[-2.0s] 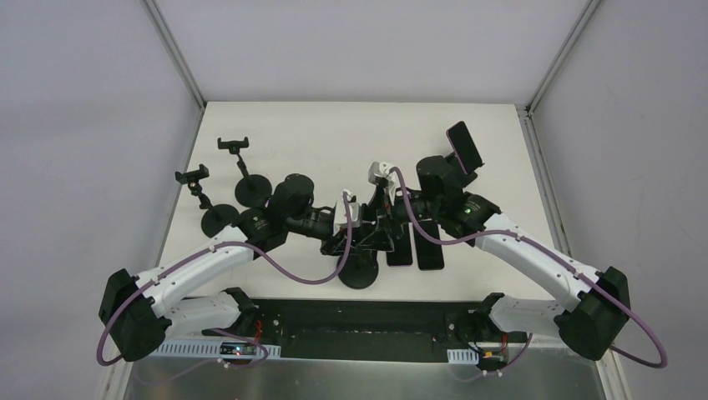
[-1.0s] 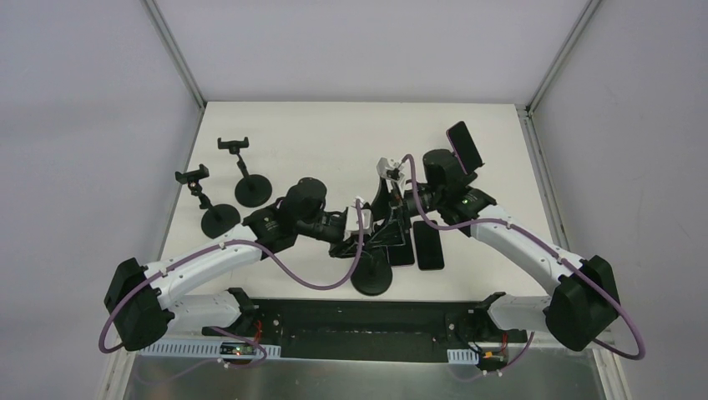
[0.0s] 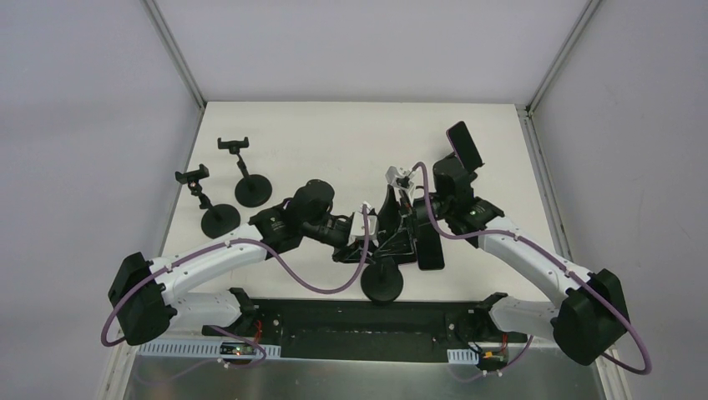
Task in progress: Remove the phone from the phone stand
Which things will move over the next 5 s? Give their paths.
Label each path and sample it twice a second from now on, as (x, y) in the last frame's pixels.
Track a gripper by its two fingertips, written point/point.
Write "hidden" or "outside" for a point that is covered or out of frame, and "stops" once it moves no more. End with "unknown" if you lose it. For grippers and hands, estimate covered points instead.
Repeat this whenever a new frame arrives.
black round-base phone stand: (383, 264) (383, 262) (384, 259) (383, 252) (383, 244) (383, 242) (384, 240) (384, 242) (386, 247) stops
black phone: (387, 232) (388, 230) (389, 228) (389, 222) (388, 216) (389, 213) (390, 210) (390, 212) (390, 217) stops
robot's left gripper: (380, 254)/(378, 264) (383, 248)/(381, 262) (389, 247)/(388, 257) (386, 238)/(387, 246) (380, 228)/(383, 234) (379, 225)/(381, 229) (381, 227)/(381, 227) (373, 212)/(384, 234) (375, 211)/(383, 237) (377, 228)/(378, 256) (386, 220)/(386, 246)
robot's right gripper: (373, 250)/(368, 230) (369, 244)/(366, 224) (371, 246)/(371, 224) (373, 237)/(382, 215) (371, 227)/(385, 207) (367, 224)/(388, 201) (368, 223)/(390, 201) (371, 232)/(391, 207) (373, 235)/(391, 207) (385, 236)/(401, 202) (387, 236)/(404, 202)

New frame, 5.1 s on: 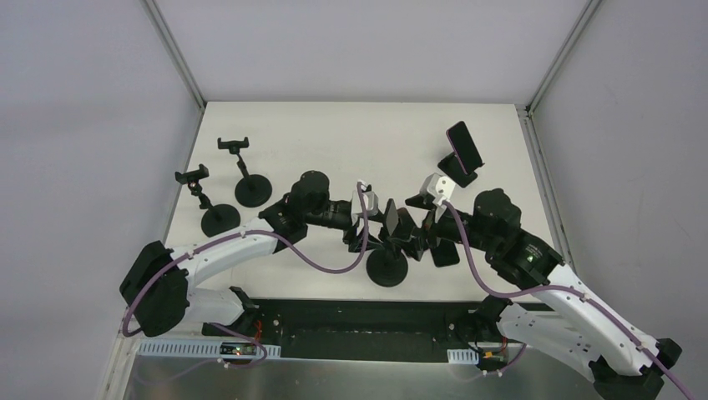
black round-base phone stand: (387, 249) (383, 248) (375, 245) (368, 244) stops
black phone: (391, 219) (385, 218) (376, 215) (364, 215) stops
robot's left gripper: (389, 221)/(388, 245) (394, 235)/(394, 239) (378, 227)/(378, 233) (363, 220)/(366, 238) (365, 218)/(369, 240) (370, 228)/(370, 233) stops
robot's right gripper: (388, 236)/(404, 202) (391, 239)/(408, 206) (389, 242)/(404, 209) (381, 240)/(394, 207) (383, 239)/(395, 206) (382, 240)/(394, 207) (375, 233)/(379, 200) (369, 230)/(370, 200) (363, 236)/(362, 205) (361, 230)/(361, 207) (358, 223)/(356, 201)

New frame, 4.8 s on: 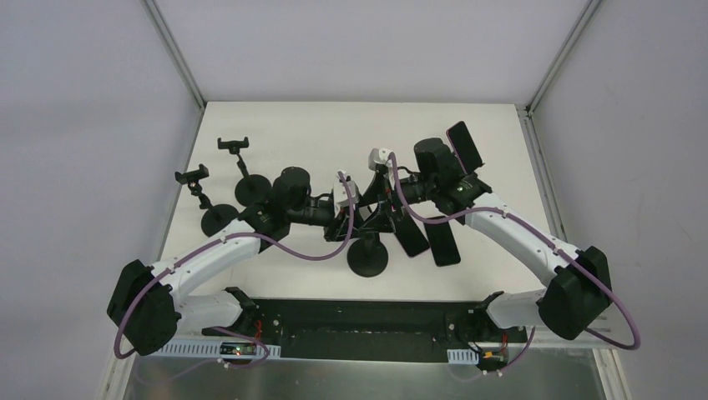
black round-base phone stand: (366, 241) (368, 239) (374, 245) (378, 259) (381, 263) (379, 253) (379, 251) (382, 253) (392, 268) (400, 279) (383, 253)
black phone: (364, 211) (366, 209) (372, 215) (378, 226) (381, 230) (380, 225) (381, 224) (385, 228) (400, 247) (415, 263) (383, 228)
robot's left gripper: (368, 227)/(368, 234) (368, 224)/(369, 232) (376, 236)/(375, 244) (379, 247)/(378, 253) (378, 256)/(378, 256) (381, 244)/(373, 276) (380, 240)/(379, 256) (363, 222)/(364, 261) (342, 226)/(348, 263) (348, 228)/(352, 262) (362, 231)/(361, 267)
robot's right gripper: (359, 226)/(358, 204) (359, 221)/(355, 200) (372, 234)/(364, 212) (383, 244)/(371, 223) (387, 250)/(375, 228) (377, 245)/(369, 220) (372, 243)/(369, 216) (380, 244)/(376, 217) (404, 267)/(391, 237) (419, 285)/(403, 252) (380, 247)/(376, 219)

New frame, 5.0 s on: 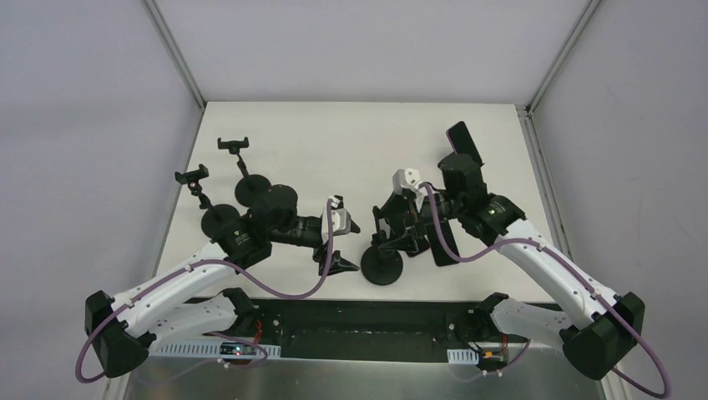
black round-base phone stand: (382, 251) (375, 241) (368, 232) (363, 229) (363, 229) (364, 232) (365, 230) (363, 223) (364, 220) (369, 224) (373, 229)
black phone: (379, 224) (372, 213) (366, 202) (364, 195) (364, 194) (367, 197) (368, 195) (364, 187) (366, 184) (371, 188) (381, 197)
robot's left gripper: (362, 231)/(361, 267) (367, 222)/(369, 256) (366, 205)/(374, 242) (363, 197)/(376, 230) (363, 201)/(372, 221) (366, 206)/(374, 226) (366, 205)/(374, 225) (365, 198)/(374, 217) (366, 197)/(375, 215) (371, 203)/(378, 223) (375, 207)/(381, 228)
robot's right gripper: (378, 245)/(375, 218) (364, 228)/(366, 202) (356, 225)/(359, 199) (346, 208)/(358, 187) (345, 207)/(359, 187) (348, 210)/(362, 191) (349, 205)/(363, 186) (347, 196)/(359, 177) (351, 192)/(360, 172) (365, 198)/(367, 179) (376, 210)/(375, 190)

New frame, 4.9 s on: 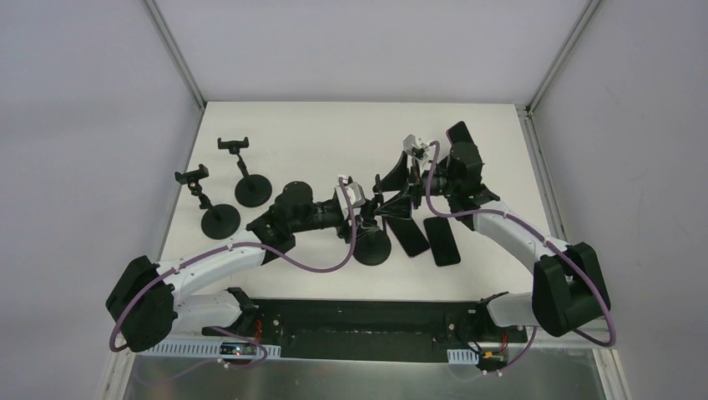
black round-base phone stand: (373, 229) (376, 234) (354, 222) (330, 212) (322, 214) (315, 213) (314, 213) (313, 210) (307, 186) (295, 153) (291, 148)
black phone: (379, 196) (389, 212) (399, 206) (409, 186) (411, 177) (410, 181) stops
robot's left gripper: (375, 207)/(381, 228) (376, 207)/(381, 227) (357, 195)/(367, 213) (328, 187)/(342, 203) (319, 187)/(334, 203) (314, 188)/(329, 203) (313, 187)/(328, 202) (312, 184)/(328, 198) (303, 155)/(321, 166) (287, 123)/(305, 128) (274, 115)/(306, 120)
robot's right gripper: (375, 208)/(374, 188) (385, 224)/(381, 202) (386, 211)/(393, 193) (400, 169)/(422, 170) (403, 166)/(425, 166) (399, 177)/(420, 177) (400, 175)/(421, 177) (397, 178)/(425, 181) (401, 146)/(431, 152) (414, 148)/(443, 159) (431, 142)/(462, 153)

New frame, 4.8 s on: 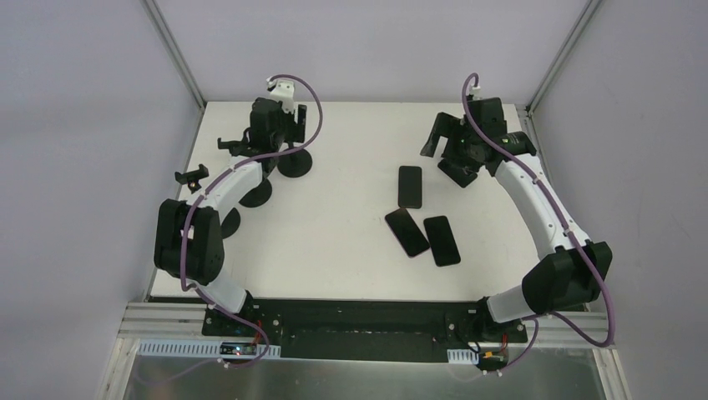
black phone with purple edge: (465, 147) (465, 147) (465, 147) (465, 147) (465, 147) (465, 147) (465, 147) (465, 147) (463, 133) (421, 132) (378, 146)
robot's left gripper: (277, 117)/(302, 122) (265, 115)/(298, 120) (264, 158)/(298, 161) (267, 191)/(299, 197) (269, 194)/(300, 202) (271, 196)/(302, 204) (271, 196)/(302, 204) (274, 197)/(304, 206) (276, 198)/(305, 207) (267, 194)/(298, 201) (262, 192)/(293, 198)
robot's right gripper: (424, 152)/(454, 162) (451, 129)/(483, 143) (459, 144)/(492, 148) (457, 150)/(485, 142) (455, 151)/(480, 139) (453, 154)/(475, 142) (449, 154)/(469, 142) (450, 152)/(466, 142) (453, 138)/(471, 127) (397, 127)/(418, 117) (364, 139)/(386, 141)

